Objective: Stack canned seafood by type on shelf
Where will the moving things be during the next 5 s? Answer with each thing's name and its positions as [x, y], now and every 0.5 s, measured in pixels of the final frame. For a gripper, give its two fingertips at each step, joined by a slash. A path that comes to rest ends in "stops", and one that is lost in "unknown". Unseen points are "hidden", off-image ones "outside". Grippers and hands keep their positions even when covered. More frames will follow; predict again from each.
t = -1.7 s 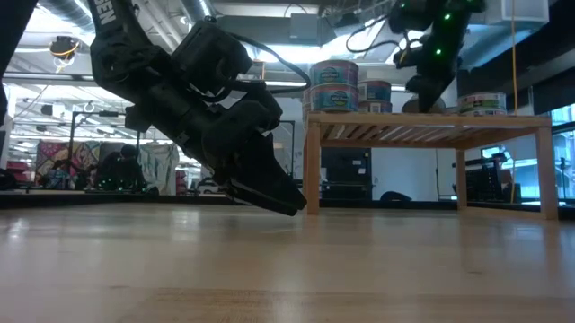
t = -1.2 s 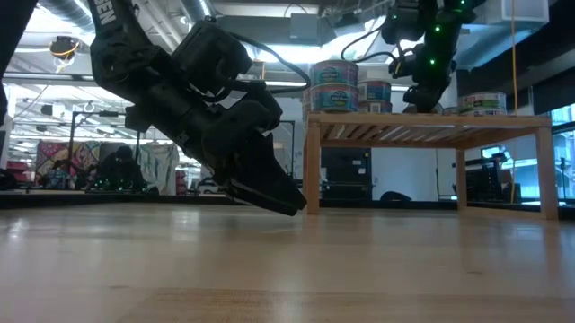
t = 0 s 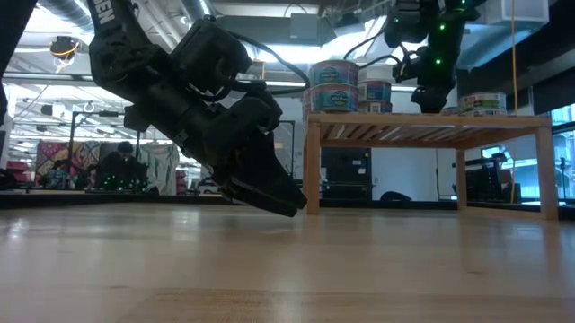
green Bumble Bee tuna can: hidden hidden hidden hidden hidden hidden [485, 217] [471, 215] stops
robot's left gripper: [296, 213]/[304, 204] [296, 213]/[304, 204] [296, 212]/[304, 204] [296, 212]/[304, 204] [297, 211]/[304, 203] [297, 211]/[305, 202] [300, 206]/[310, 195] [323, 179]/[332, 164] [409, 147]/[429, 138] [454, 185]/[479, 183] [457, 209]/[481, 209]
robot's right gripper: [425, 125]/[430, 114] [433, 108]/[435, 99] [529, 72]/[514, 85] outside outside outside [505, 199]/[497, 204] [409, 175]/[403, 173] [507, 135]/[489, 137] [542, 148]/[520, 154] [563, 189]/[495, 182]

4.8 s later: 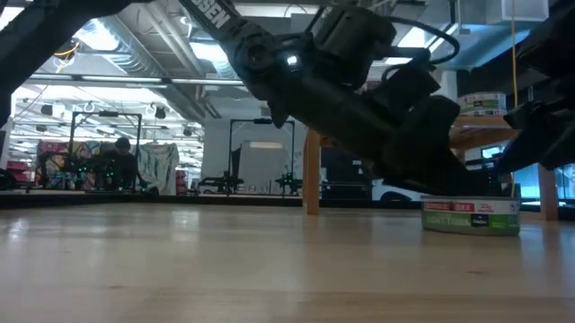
green Bumble Bee tuna can: [471, 215] [480, 215] [491, 216] [503, 219] [500, 218] [490, 215] [489, 208] [496, 199] [529, 159] [525, 50] [462, 41]
robot's left gripper: [456, 193]/[480, 193] [460, 232]/[484, 225] [468, 228]/[491, 217] [487, 182]/[514, 179] [492, 187]/[520, 189] [467, 227]/[494, 226] [463, 230]/[489, 220] [469, 226]/[495, 214] [472, 195]/[498, 177] [438, 174]/[460, 160] [365, 140]/[369, 138]
robot's right gripper: [549, 161]/[503, 168] [553, 211]/[484, 182] [542, 217]/[481, 179] [566, 174]/[495, 151] [570, 159]/[497, 146] outside/[501, 174] [538, 226]/[485, 181] [502, 228]/[475, 198] outside/[550, 163] [562, 25]/[532, 25] [453, 28]/[450, 27]

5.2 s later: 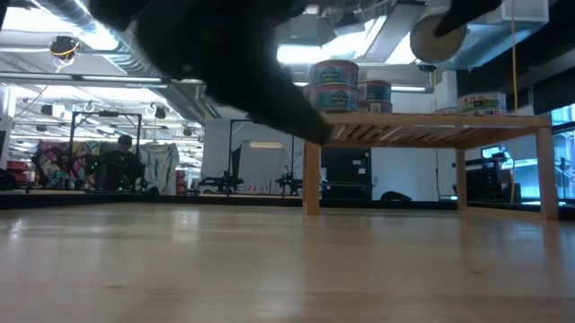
green Bumble Bee tuna can: [438, 38] [414, 77] [412, 107] [416, 110] stops
robot's left gripper: [331, 137]/[331, 132] [293, 157]/[291, 159] [284, 171]/[285, 177] [283, 172]/[284, 177] [283, 172]/[285, 177] [282, 174]/[285, 177] [282, 116]/[283, 112] [235, 78]/[234, 75] [191, 89]/[191, 89] [172, 97]/[172, 97] [171, 93]/[171, 93]
robot's right gripper: [437, 34]/[439, 30] [412, 76]/[414, 71] [409, 106]/[412, 101] [415, 117]/[418, 108] [417, 113]/[420, 103] [425, 111]/[427, 101] [412, 61]/[412, 62] [446, 29]/[444, 31] [482, 34]/[481, 35] [486, 43]/[486, 43] [473, 44]/[473, 44]

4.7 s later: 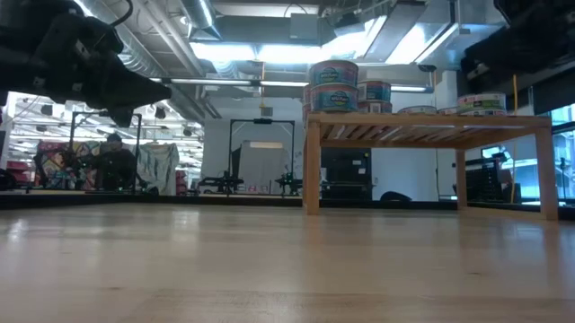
robot's left gripper: [172, 93]/[171, 92] [171, 93]/[171, 93] [171, 94]/[171, 93] [167, 90]/[166, 90] [147, 85]/[147, 85] [145, 72]/[145, 72] stops
robot's right gripper: [472, 49]/[472, 49] [481, 45]/[481, 45] [471, 75]/[471, 75] [471, 80]/[471, 80] [472, 87]/[472, 87] [472, 93]/[472, 93] [474, 101]/[474, 101] stops

